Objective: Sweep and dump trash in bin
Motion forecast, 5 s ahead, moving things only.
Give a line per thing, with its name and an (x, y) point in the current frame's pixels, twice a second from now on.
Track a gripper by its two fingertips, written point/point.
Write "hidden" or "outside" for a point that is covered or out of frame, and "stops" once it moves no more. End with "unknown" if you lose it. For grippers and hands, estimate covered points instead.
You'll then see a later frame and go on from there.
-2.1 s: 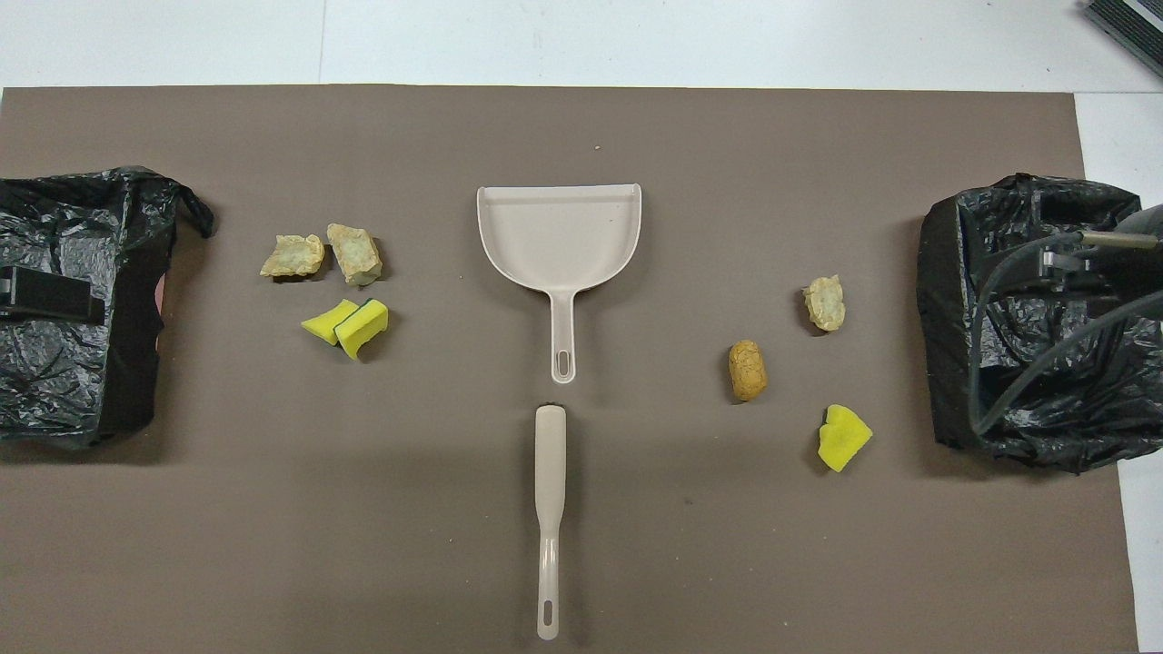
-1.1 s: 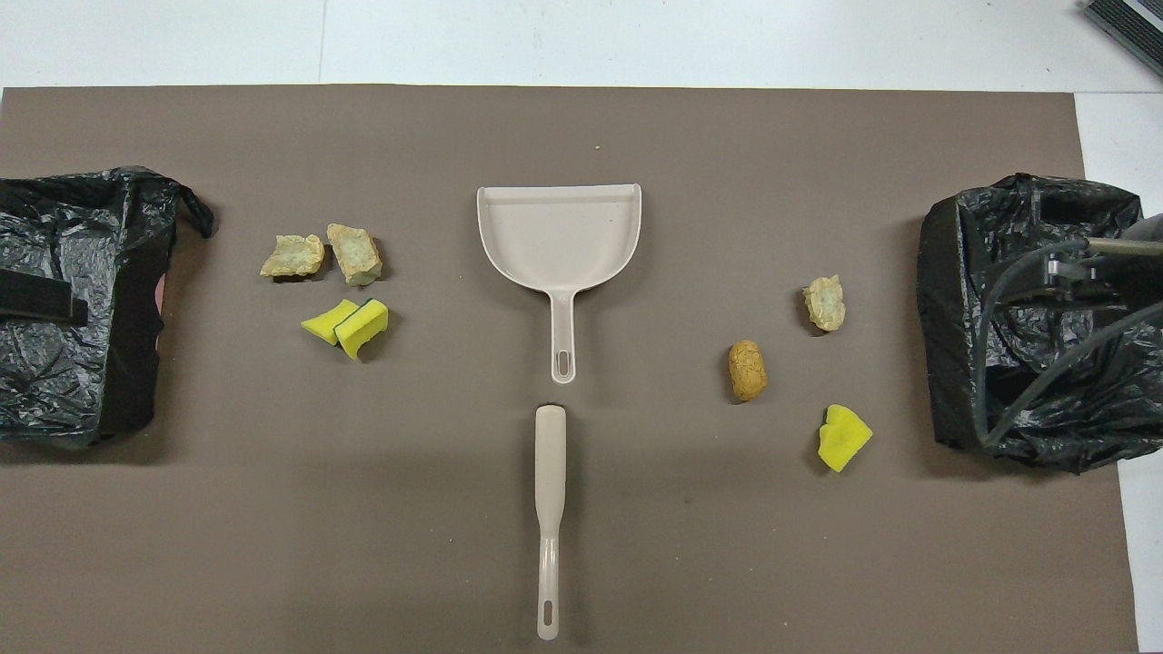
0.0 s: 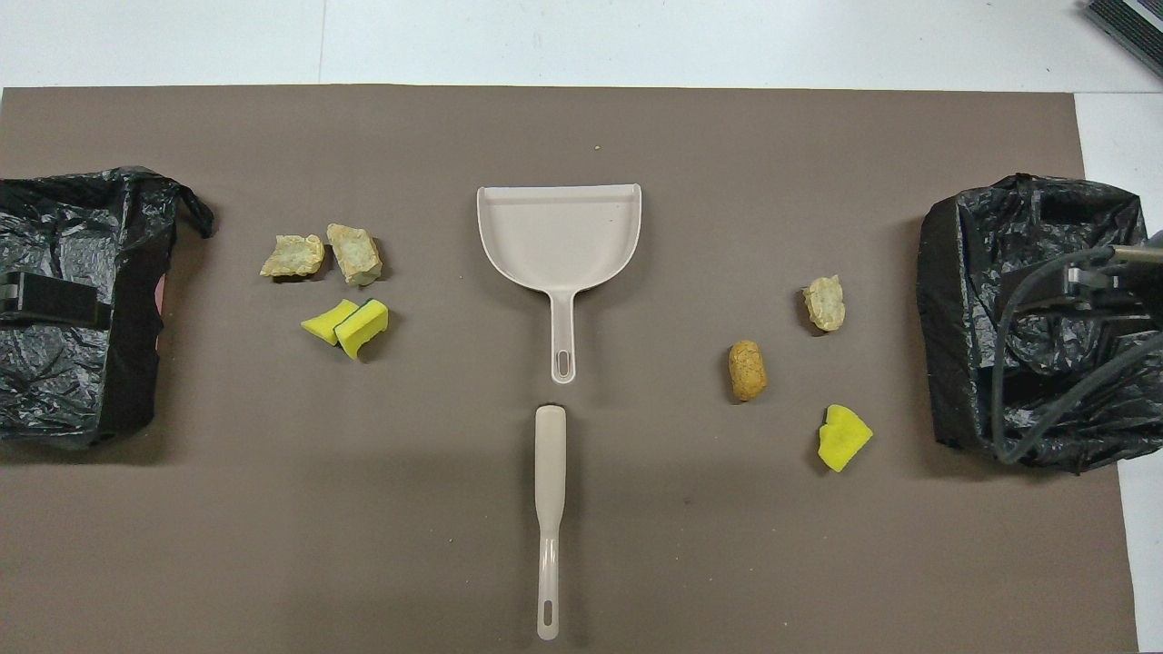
beige dustpan: (560, 254) (560, 254) (560, 254) (560, 254) (560, 254) (560, 254) (560, 254) (560, 254) (560, 254) (555, 243) (545, 216)
beige hand brush: (549, 516) (549, 516) (549, 516) (549, 516) (549, 516) (549, 516) (536, 522) (508, 529) (444, 530) (335, 485) (206, 379)
left gripper: (107, 305)/(107, 325) (190, 311)/(189, 333) (337, 323)/(336, 348) (522, 453)/(518, 476) (593, 551)/(588, 570) (603, 569)/(598, 587) (564, 567)/(550, 572) (516, 571)/(497, 568) (446, 576)/(428, 572) (335, 526)/(316, 521) (210, 415)/(191, 411)
right gripper: (1065, 274)/(1065, 298) (1060, 268)/(1060, 292) (1053, 257)/(1053, 281) (816, 228)/(818, 256) (641, 236)/(643, 261) (549, 265)/(552, 289) (545, 302)/(568, 312) (543, 336)/(580, 336) (548, 344)/(576, 344) (563, 333)/(582, 330) (586, 303)/(603, 294)

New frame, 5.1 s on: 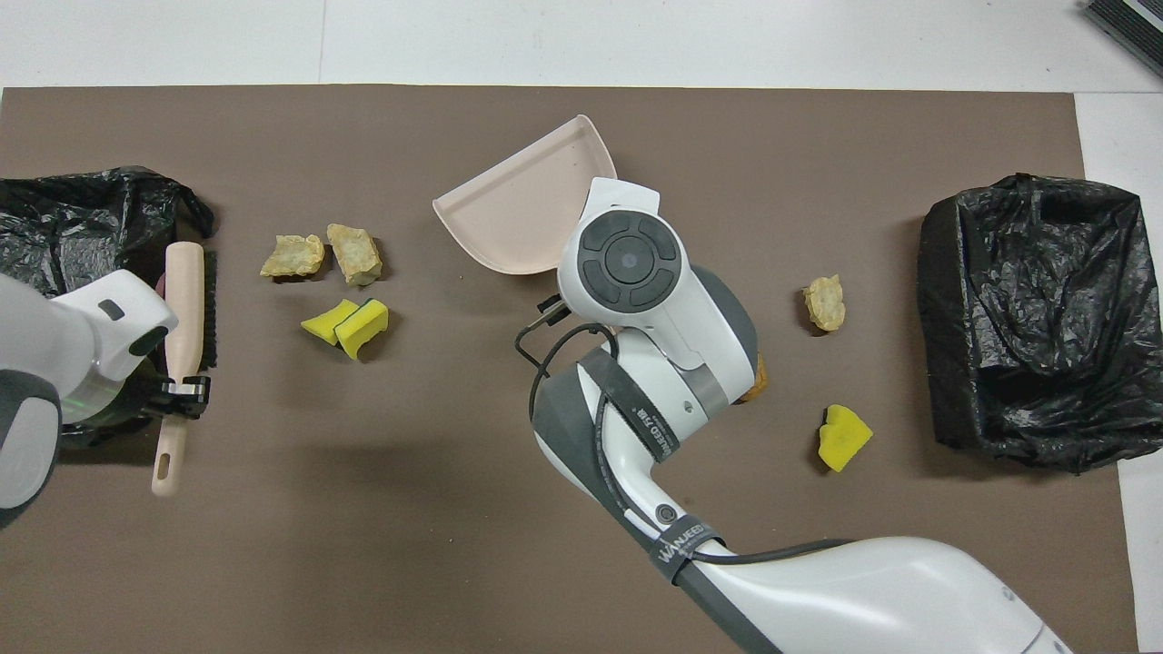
beige dustpan: (543, 211) (566, 274) (566, 287) (556, 307) (554, 309) (557, 311) (557, 316) (552, 320) stops
beige hand brush: (182, 360) (222, 328) (264, 338) (384, 360) (439, 360) (381, 314) (328, 279) (364, 285) (437, 314) (460, 376) (429, 349)
pale bread chunk: (293, 256) (293, 256) (307, 255) (364, 251) (391, 258) (391, 258) (391, 258) (426, 261) (489, 272) (519, 296) (517, 296)
bread chunk with striped crust: (354, 253) (354, 253) (363, 249) (397, 234) (407, 225) (407, 225) (407, 225) (435, 225) (483, 231) (498, 260) (496, 262)
yellow-green sponge piece: (329, 322) (329, 322) (347, 321) (423, 318) (489, 312) (506, 319) (508, 324) (505, 328) (503, 331) (506, 340) (503, 342)
yellow-green sponge piece: (362, 327) (362, 327) (379, 325) (456, 318) (522, 318) (538, 323) (539, 329) (536, 333) stops
left gripper: (187, 394)/(167, 391) (228, 356)/(208, 355) (273, 363)/(253, 364) (398, 378)/(378, 381) (451, 385)/(431, 386) (386, 346)/(366, 344) (330, 312)/(310, 309) (365, 319)/(346, 314) (439, 350)/(420, 345) (457, 411)/(439, 403) (424, 388)/(404, 381)
right gripper: (591, 298)/(607, 287) (650, 305)/(656, 287) (651, 306)/(654, 288) (640, 315)/(640, 296) (640, 316)/(640, 298) (646, 318)/(646, 300) stops

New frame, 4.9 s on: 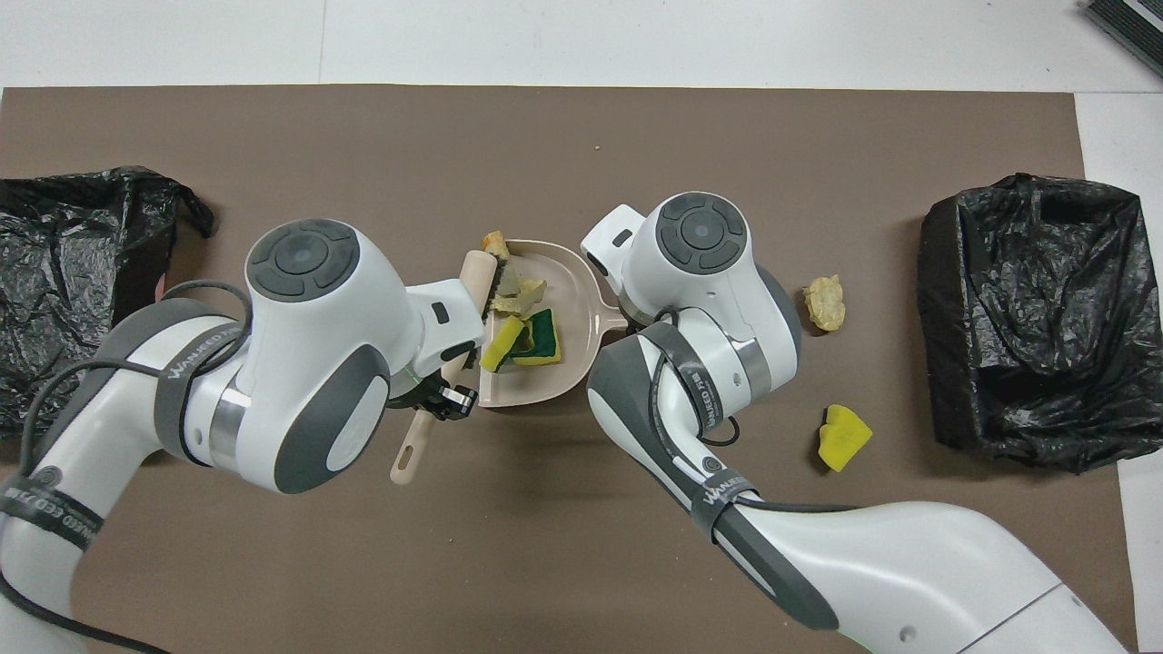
beige dustpan: (549, 322) (549, 322) (549, 321) (555, 310) (579, 296) (585, 310) (580, 310) (571, 309) stops
beige hand brush: (447, 362) (302, 269) (242, 260) (242, 284) (293, 355) (329, 358) (346, 355) (391, 361) (447, 377) (412, 321) (390, 302)
pale bread chunk: (518, 296) (514, 296) (514, 295) (518, 283) (539, 272) (542, 289) (538, 289) stops
bread chunk with striped crust: (496, 262) (498, 263) (497, 263) (490, 258) (454, 262) (434, 276) (435, 276) (439, 277) (478, 284) stops
yellow-green sponge piece: (503, 342) (503, 343) (503, 343) (508, 331) (536, 323) (545, 340) (539, 339) (529, 334) stops
yellow-green sponge piece: (536, 338) (536, 338) (536, 338) (541, 327) (569, 316) (576, 328) (570, 329) (560, 329) stops
left gripper: (442, 400)/(422, 392) (305, 317)/(281, 314) (248, 306)/(225, 304) (249, 328)/(225, 326) (299, 391)/(277, 390) (335, 391)/(315, 390) (351, 386)/(331, 384) (394, 390)/(374, 386) (452, 408)/(432, 402) (414, 355)/(394, 349) (392, 335)/(373, 329)
right gripper: (643, 327)/(643, 309) (643, 327)/(643, 309) (643, 327)/(643, 308) (650, 316)/(650, 298) (675, 297)/(674, 279) (679, 305)/(677, 287) (672, 310)/(670, 292) (661, 316)/(661, 298) stops

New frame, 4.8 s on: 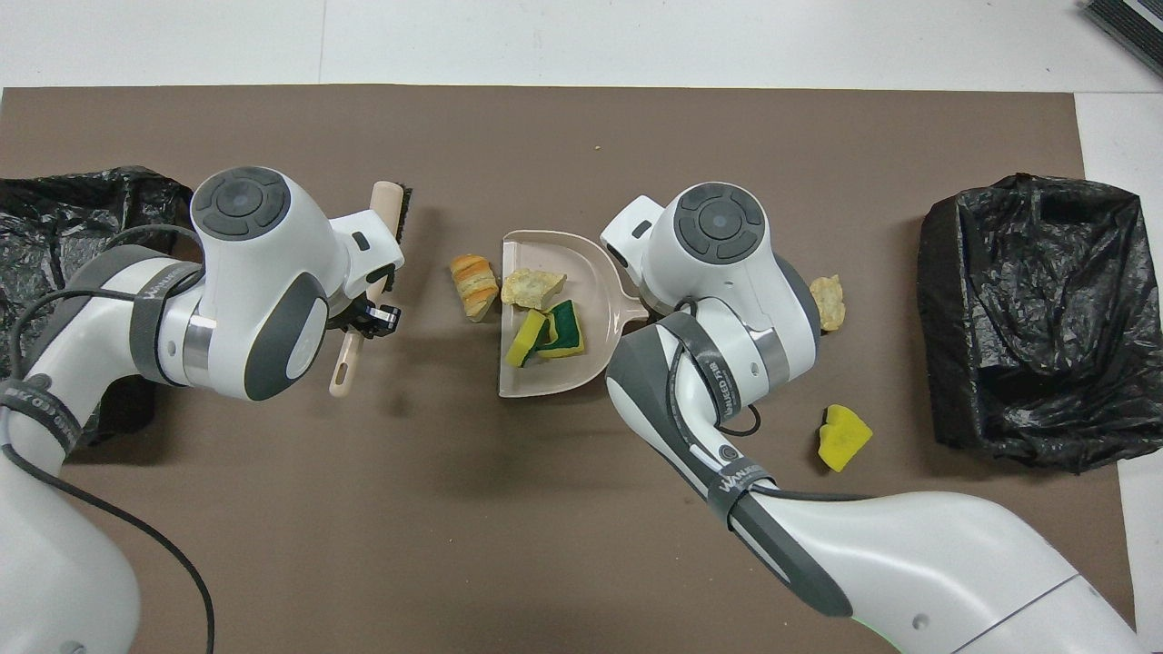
beige dustpan: (571, 312) (571, 312) (565, 317) (565, 321) (570, 315) (645, 270) (757, 236) (951, 270) (1124, 305) (1146, 305) (1138, 298)
beige hand brush: (369, 283) (422, 329) (467, 341) (461, 356) (451, 373) (481, 438) (509, 483) stops
pale bread chunk: (532, 287) (532, 287) (562, 299) (569, 302) (574, 297) (654, 252) (766, 220) (962, 254) (1134, 289) (1130, 291) (1071, 278)
bread chunk with striped crust: (474, 285) (480, 289) (512, 308) (520, 314) (524, 310) (602, 263) (705, 225) (897, 258) (1064, 291) (1016, 296) (995, 291)
yellow-green sponge piece: (529, 336) (529, 336) (544, 339) (550, 341) (555, 336) (633, 293) (738, 263) (930, 297) (1096, 332) (1105, 332) (1077, 322)
yellow-green sponge piece: (560, 331) (560, 331) (573, 348) (579, 354) (584, 348) (664, 308) (772, 281) (965, 318) (1132, 356) (1137, 356) (1115, 349)
left gripper: (371, 318)/(351, 312) (423, 360)/(405, 353) (473, 369)/(453, 366) (471, 379)/(451, 378) (462, 395)/(440, 395) (494, 467)/(474, 469) (524, 508)/(504, 510) stops
right gripper: (661, 318)/(661, 300) (661, 318)/(661, 300) (655, 321)/(655, 303) (656, 322)/(654, 303) (661, 317)/(659, 299) (751, 270)/(749, 252) (880, 245)/(880, 223) outside outside outside outside

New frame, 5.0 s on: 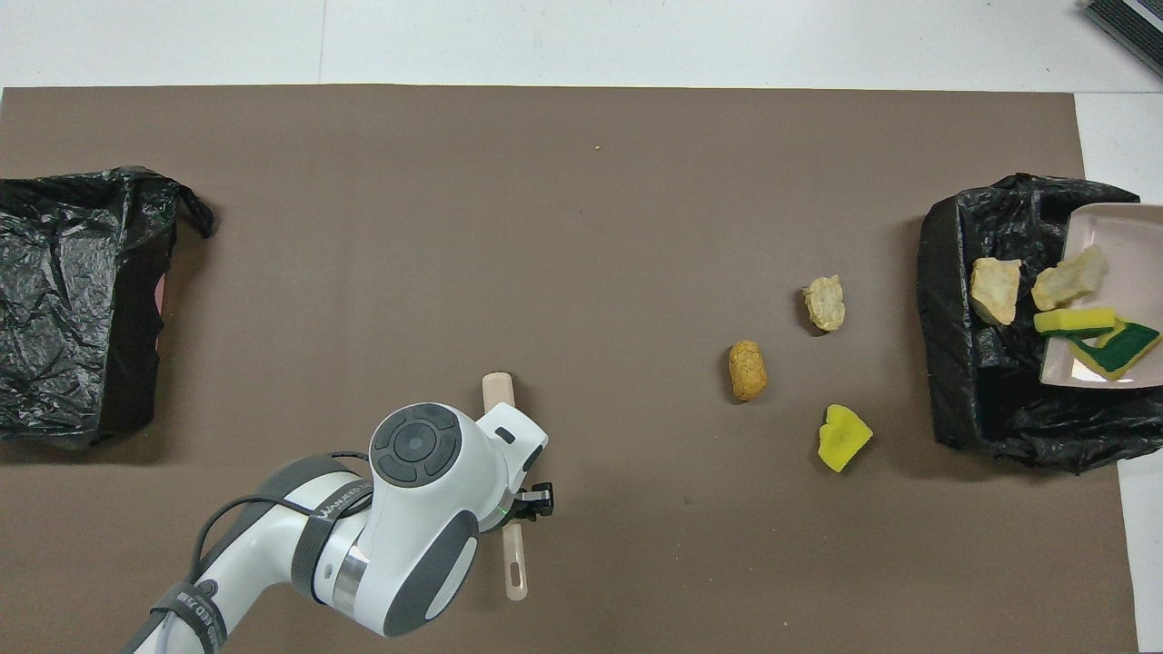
beige dustpan: (1138, 298) (1145, 296) (1161, 291) (1161, 278) (1138, 257) (881, 188) (721, 134) (626, 146) (567, 171) (495, 218) (494, 244)
pale bread chunk: (1068, 278) (1030, 273) (1029, 273) (1029, 273) (1029, 273) hidden (1029, 273) stops
yellow-green sponge piece: (1076, 322) (1067, 318) (1021, 350) (1018, 352) (1018, 352) hidden (1018, 352) stops
yellow-green sponge piece: (1114, 349) (1093, 349) (1026, 401) (1021, 405) (1021, 405) hidden (1021, 405) stops
left gripper: (525, 503)/(498, 505) (527, 456)/(528, 479) (471, 385)/(473, 410) (277, 340)/(277, 369) (174, 322)/(174, 343) (119, 318)/(119, 347) (110, 315)/(110, 345) stops
right gripper: outside outside outside outside outside (950, 263)/(967, 247) (752, 231)/(774, 221) (637, 241)/(659, 236) (571, 264)/(592, 259) (488, 305)/(507, 303) (485, 326)/(505, 326)

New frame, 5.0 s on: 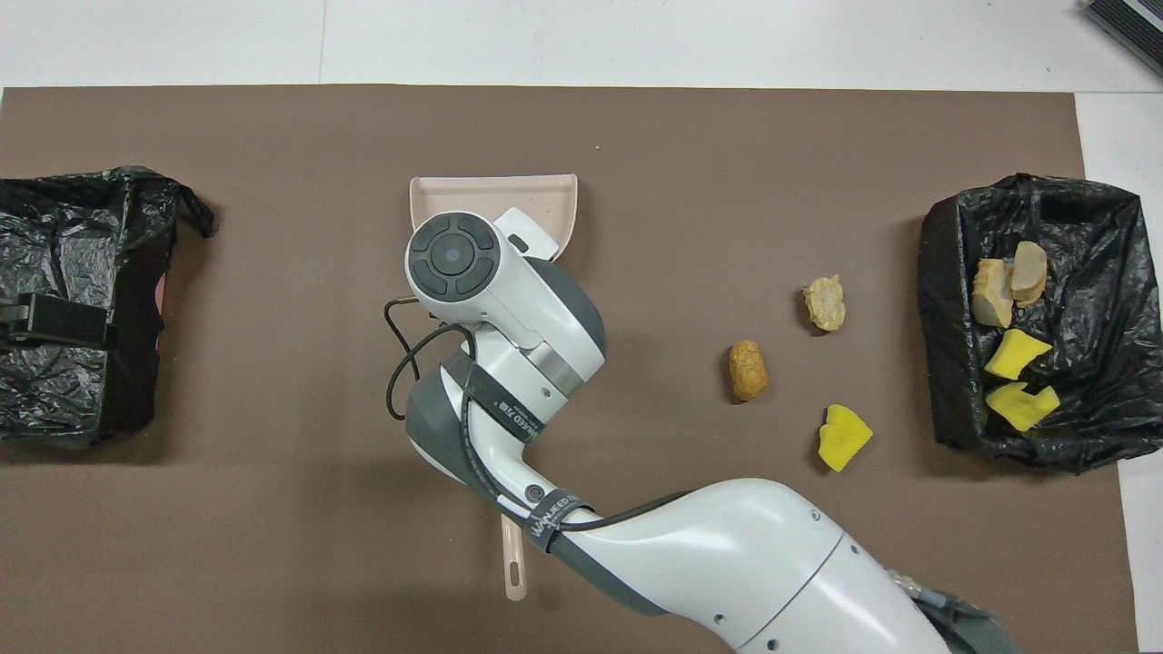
left gripper: (105, 314)/(105, 345) (105, 314)/(105, 345) (105, 314)/(105, 345) (105, 314)/(105, 345) (105, 314)/(105, 345) (105, 314)/(105, 345) (105, 314)/(105, 345) (105, 314)/(105, 345) (110, 317)/(110, 348) (210, 269)/(210, 298) (385, 209)/(385, 236)
right gripper: (485, 327)/(505, 327) (492, 323)/(512, 323) (488, 298)/(517, 298) (540, 240)/(574, 247) (718, 194)/(734, 222) (826, 220)/(835, 256) (720, 303)/(722, 330) (603, 352)/(603, 377) (516, 462)/(546, 469) (487, 528)/(530, 525) (492, 540)/(532, 536)

